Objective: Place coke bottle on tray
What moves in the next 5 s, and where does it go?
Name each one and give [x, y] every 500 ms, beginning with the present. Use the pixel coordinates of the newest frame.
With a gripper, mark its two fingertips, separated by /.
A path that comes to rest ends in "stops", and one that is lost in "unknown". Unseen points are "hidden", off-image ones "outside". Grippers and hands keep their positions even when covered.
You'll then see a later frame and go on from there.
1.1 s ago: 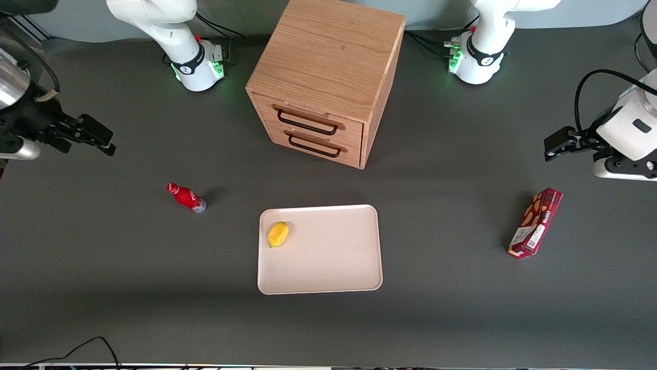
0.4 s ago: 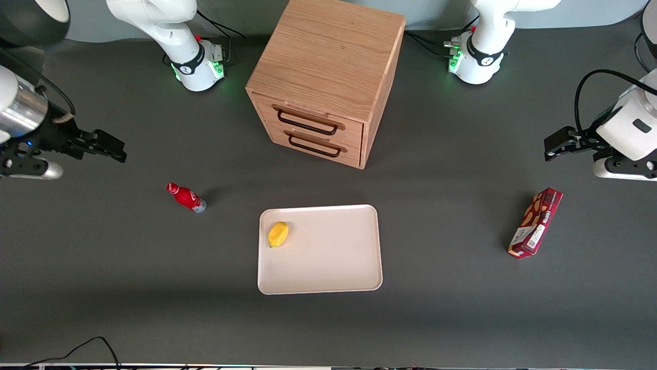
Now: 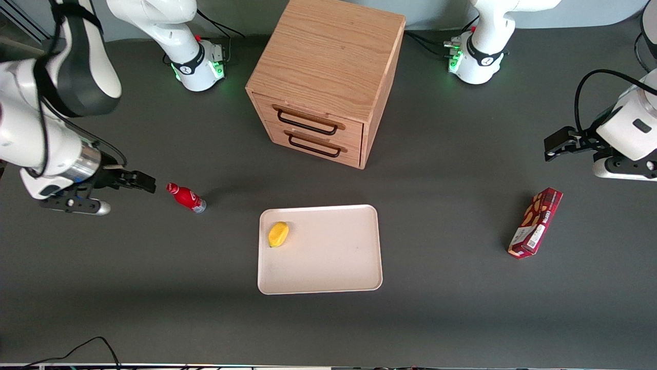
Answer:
red coke bottle: [188, 198] [188, 198] [188, 198] [188, 202] [175, 202] [222, 233] [264, 267] [269, 270] [270, 273] stops
gripper: [120, 186]/[153, 189] [155, 190]/[183, 193] [165, 189]/[187, 191] [173, 192]/[182, 193] [146, 186]/[158, 185] [208, 219]/[220, 219] [245, 258]/[255, 258] [252, 262]/[262, 262] [252, 265]/[264, 265] [219, 266]/[253, 266] [84, 168]/[129, 167]

